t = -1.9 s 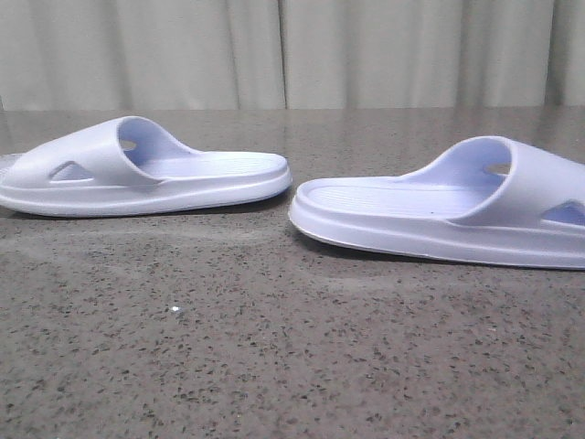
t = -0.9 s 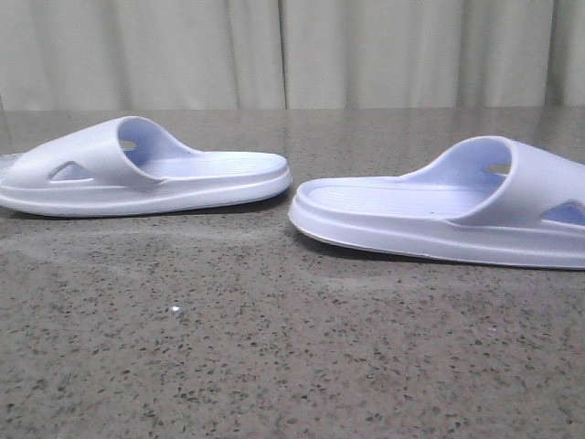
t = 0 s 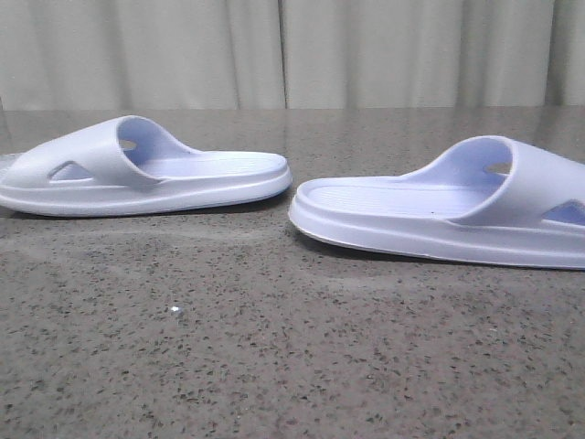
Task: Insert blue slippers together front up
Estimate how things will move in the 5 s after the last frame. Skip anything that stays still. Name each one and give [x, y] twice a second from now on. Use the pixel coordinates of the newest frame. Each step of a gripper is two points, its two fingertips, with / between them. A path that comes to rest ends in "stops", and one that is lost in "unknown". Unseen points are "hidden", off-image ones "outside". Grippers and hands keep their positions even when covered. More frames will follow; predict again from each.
pale blue slipper: [142, 174] [142, 174] [142, 174] [142, 174] [142, 174] [142, 174] [142, 174] [142, 174] [142, 174] [144, 172] [158, 163]
left gripper: outside outside outside outside outside outside [9, 127]/[0, 190] [23, 137]/[0, 201] [36, 135]/[0, 203] [48, 138]/[5, 203] [49, 151]/[32, 196]

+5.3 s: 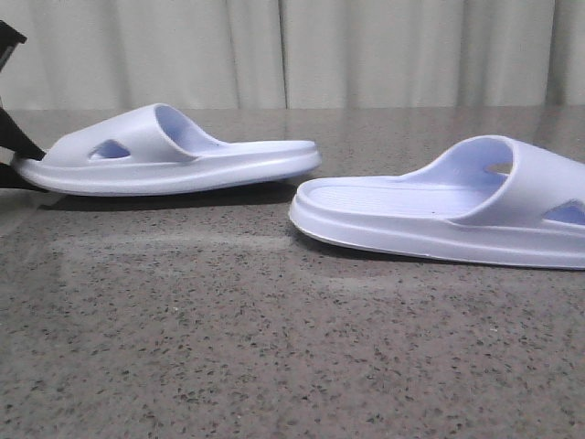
pale blue slipper: [166, 158] [179, 88] [191, 18] [171, 33] [147, 64] [146, 67] stops
pale blue slipper: [463, 210] [463, 210] [463, 210] [463, 210] [463, 210] [463, 210] [463, 210] [463, 210] [461, 210] [456, 208] [451, 204]

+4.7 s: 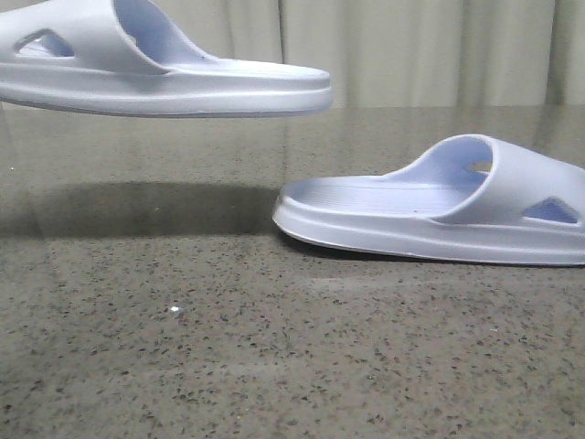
pale blue slipper: [145, 69] [145, 69] [146, 64] [146, 61] [150, 54] [163, 35] [173, 26] [171, 32] [174, 30] [176, 38] [166, 62]
pale blue slipper: [453, 208] [450, 202] [478, 55] [463, 0] [441, 0] [408, 0] [390, 0] [373, 0] [367, 0] [357, 1] [319, 7]
right gripper: outside outside outside outside outside outside outside [544, 0]/[554, 6] [542, 0]/[552, 2] [530, 0]/[539, 1] [479, 0]/[486, 4]

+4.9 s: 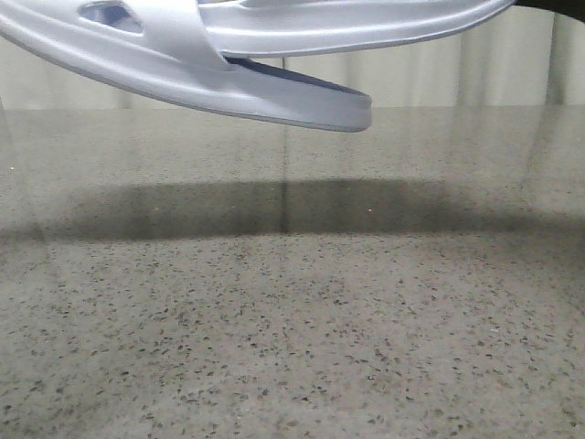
pale blue slipper: [172, 60] [144, 69] [186, 40] [215, 32] [198, 110] [206, 159] [214, 179] [215, 184] [215, 191] [215, 198] [215, 198]
pale blue slipper: [329, 5] [277, 19] hidden hidden [370, 62] [362, 111] [362, 127] [362, 134] [358, 141] [355, 149] [352, 147]
left gripper: outside outside outside [49, 9]/[39, 40] [61, 59]/[45, 99] [80, 113]/[59, 150] [90, 141]/[68, 178] [94, 143]/[69, 182] outside outside outside
right gripper: [492, 0]/[500, 3] [430, 0]/[431, 11] outside outside outside outside outside outside outside outside outside

